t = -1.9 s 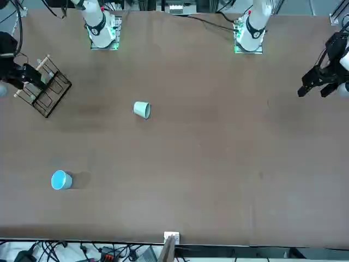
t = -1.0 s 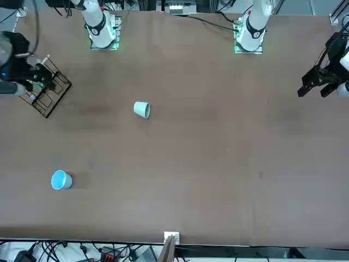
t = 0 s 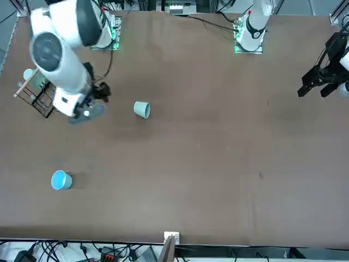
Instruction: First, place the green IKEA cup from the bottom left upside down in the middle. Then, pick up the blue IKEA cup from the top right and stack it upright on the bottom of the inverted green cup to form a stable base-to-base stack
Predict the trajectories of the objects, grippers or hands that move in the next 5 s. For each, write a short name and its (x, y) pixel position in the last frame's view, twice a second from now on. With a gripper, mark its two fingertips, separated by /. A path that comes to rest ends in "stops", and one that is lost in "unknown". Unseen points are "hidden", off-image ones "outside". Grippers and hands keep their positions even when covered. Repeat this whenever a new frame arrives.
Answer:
left gripper: (109, 95)/(97, 104) (124, 93)/(113, 105) (139, 92)/(130, 107) (141, 97)/(131, 112) (141, 99)/(130, 114) (139, 97)/(128, 112) (141, 99)/(131, 115) (143, 102)/(135, 117) (144, 104)/(138, 118) stops

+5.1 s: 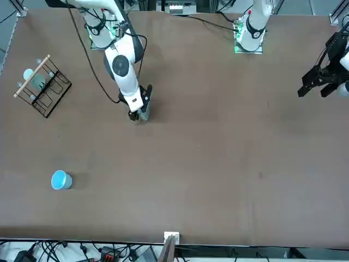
green cup: (142, 112) (129, 116) (117, 120) (107, 121) (98, 121) (93, 120) (92, 120) (93, 122) (90, 124) (88, 125) (86, 126)
left gripper: (143, 105)/(137, 120) (130, 109)/(123, 124) (116, 114)/(109, 128) (106, 114)/(101, 130) (98, 114)/(94, 129) (94, 112)/(90, 128) (92, 113)/(90, 128) (93, 115)/(91, 130) (91, 117)/(88, 132) (89, 118)/(86, 133) (88, 119)/(84, 135)

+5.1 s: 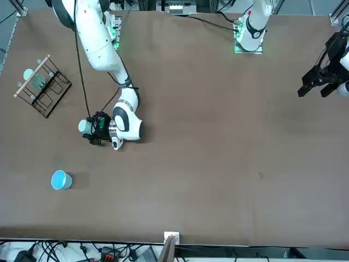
green cup: (86, 127) (88, 127) (89, 128) (92, 127) (94, 128) (95, 130) (94, 133) stops
left gripper: (87, 119)/(84, 135) (89, 120)/(85, 136) (91, 119)/(87, 136) (93, 119)/(89, 136) (95, 120)/(91, 136) (98, 122)/(93, 139) (99, 124)/(94, 142) (95, 128)/(90, 146) (89, 132)/(84, 150) (84, 135)/(79, 154) (80, 147)/(73, 164)

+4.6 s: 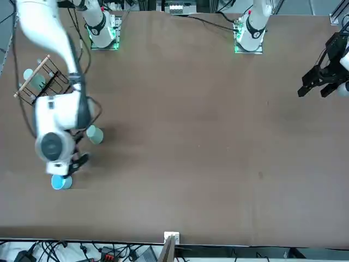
blue cup: (62, 180) (62, 180) (62, 180) (62, 180) (62, 180) (58, 174) (58, 158) (65, 138) (73, 130) (78, 127) (83, 125)
left gripper: (82, 136)/(77, 155) (79, 150)/(72, 167) (77, 164)/(66, 179) (75, 172)/(61, 185) (73, 173)/(58, 185) (69, 168)/(55, 178) (69, 155)/(54, 162) (76, 137)/(61, 141) (84, 129)/(69, 133) (89, 127)/(74, 132) (93, 125)/(79, 130)

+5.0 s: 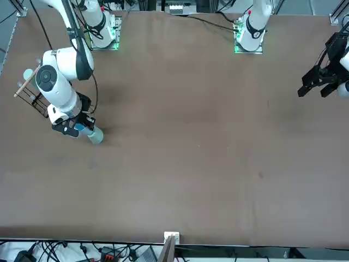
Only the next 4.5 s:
left gripper: (93, 125)/(79, 130) (94, 126)/(79, 130) (94, 126)/(80, 131) (95, 126)/(80, 131) (97, 126)/(79, 132) (99, 125)/(79, 133) (99, 123)/(76, 131) (89, 117)/(68, 123) (80, 111)/(59, 115) (73, 106)/(53, 109)

